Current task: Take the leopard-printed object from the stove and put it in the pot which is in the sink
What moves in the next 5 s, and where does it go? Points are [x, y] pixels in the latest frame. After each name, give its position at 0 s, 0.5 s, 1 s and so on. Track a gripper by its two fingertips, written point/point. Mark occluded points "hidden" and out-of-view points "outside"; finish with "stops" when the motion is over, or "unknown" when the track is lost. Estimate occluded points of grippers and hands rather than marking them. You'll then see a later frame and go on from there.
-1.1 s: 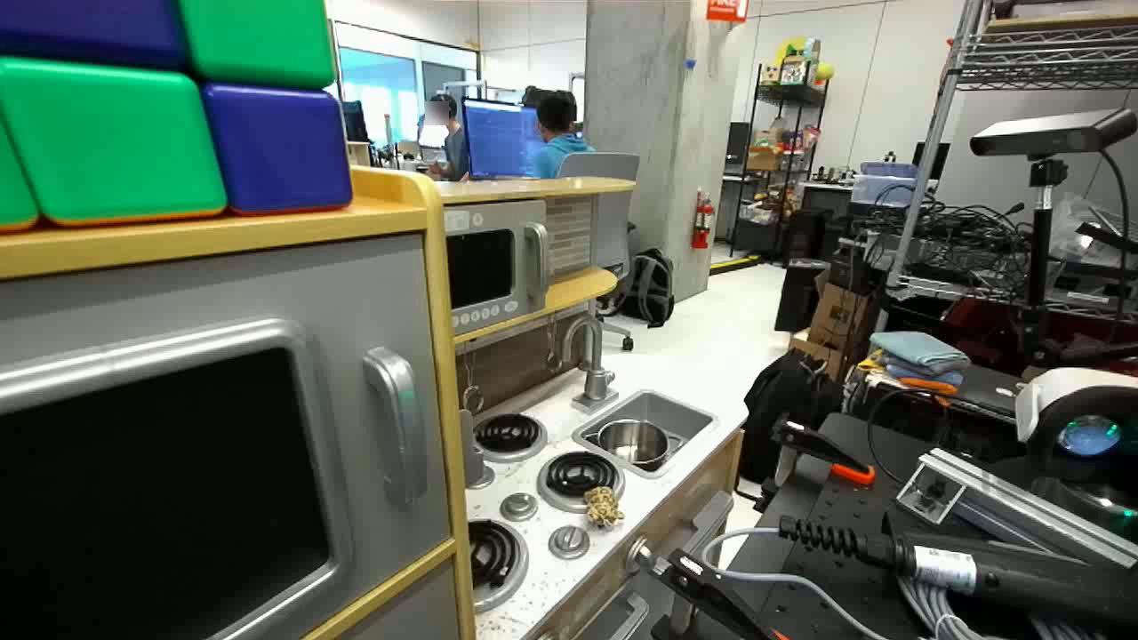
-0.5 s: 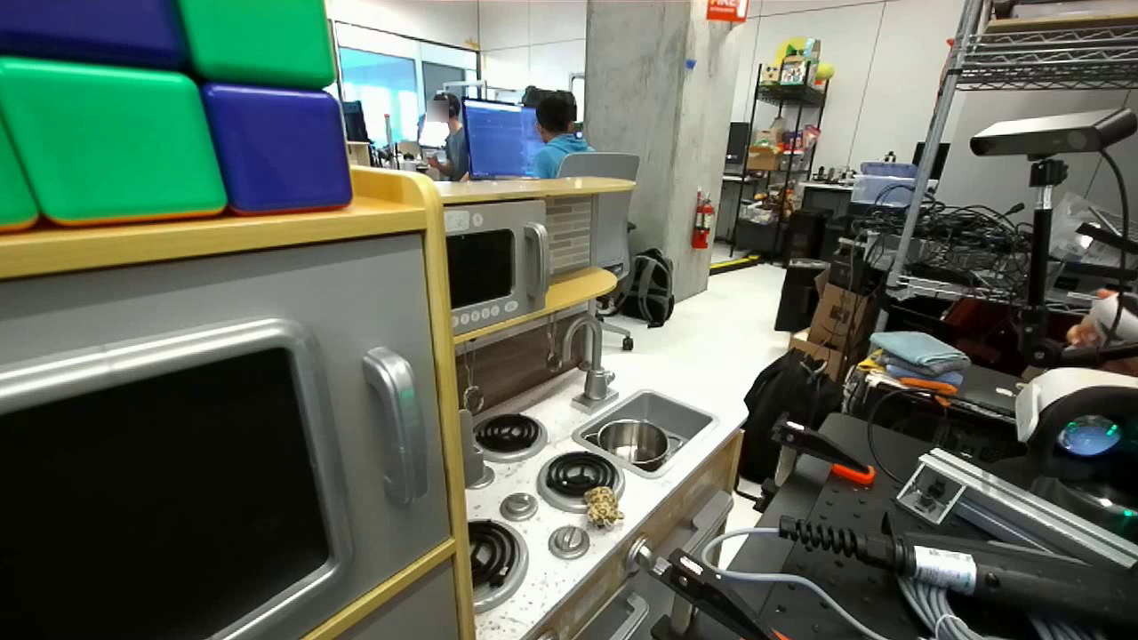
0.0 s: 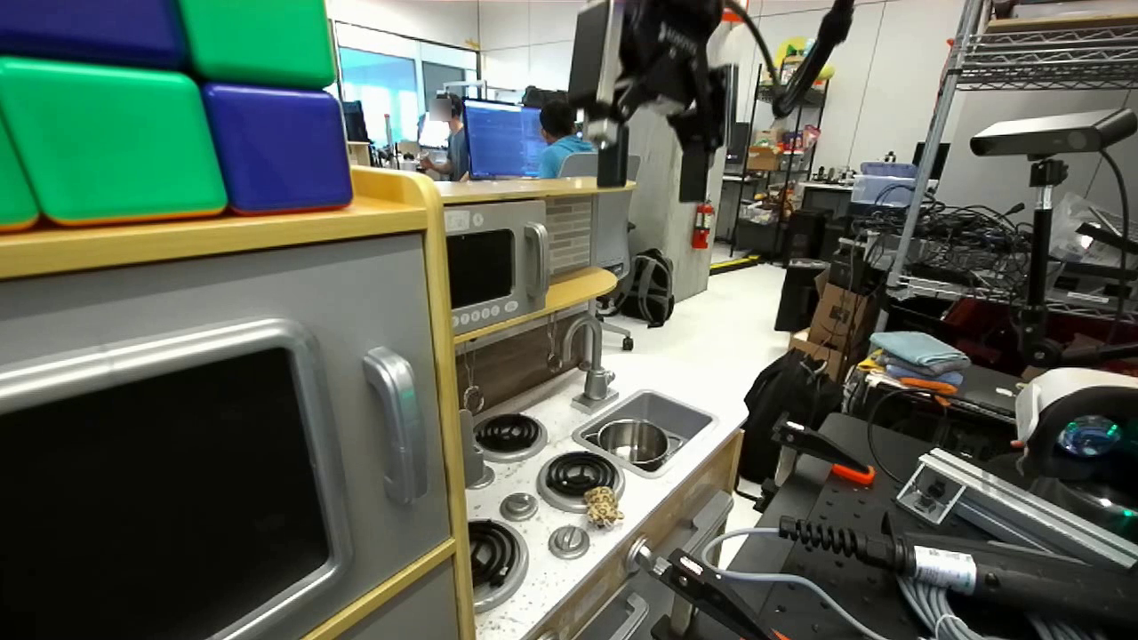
leopard-print plush toy: [603, 507] [603, 507] [603, 507] [603, 507] [603, 507] [603, 507] [603, 507] [603, 507] [597, 506] [574, 498] [598, 421]
gripper: [690, 203]/[617, 191] [662, 333]/[590, 347] [658, 341]/[586, 356] [621, 374]/[546, 381] [632, 429]/[565, 436] [656, 466]/[594, 477] [625, 479]/[564, 482] [612, 504]/[550, 502] [617, 516]/[557, 514] [593, 515]/[558, 513] [601, 432]/[591, 429]

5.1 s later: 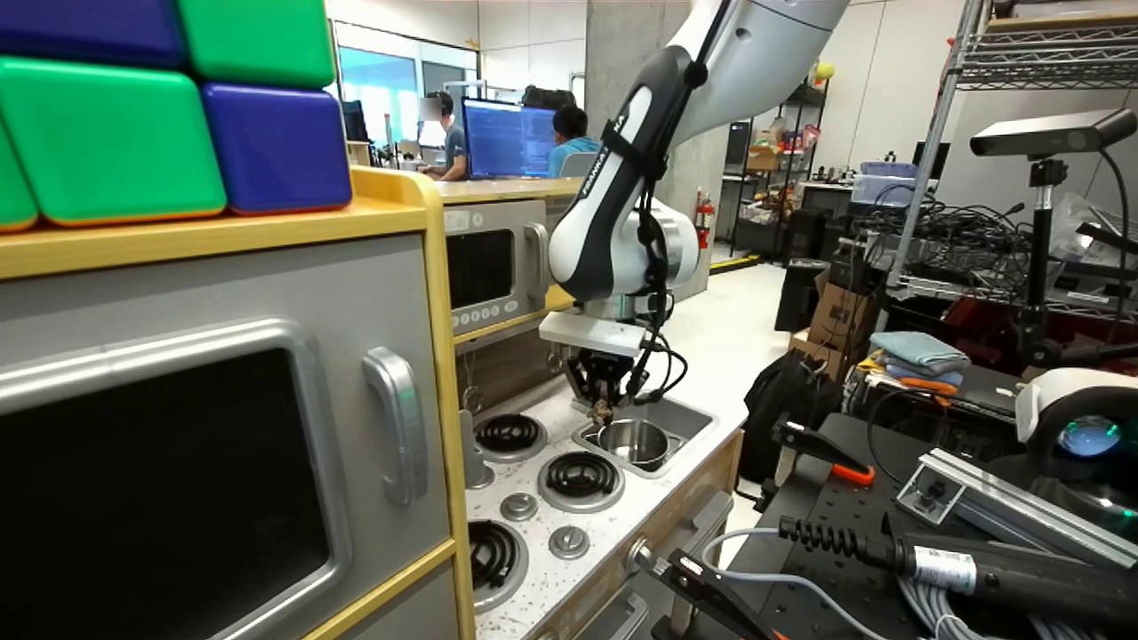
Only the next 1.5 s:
leopard-print plush toy: [601, 411] [626, 425] [623, 444] [628, 455]
gripper: [609, 424]/[600, 422] [639, 438]/[631, 435] [626, 446]/[601, 435] [617, 401]/[566, 388]

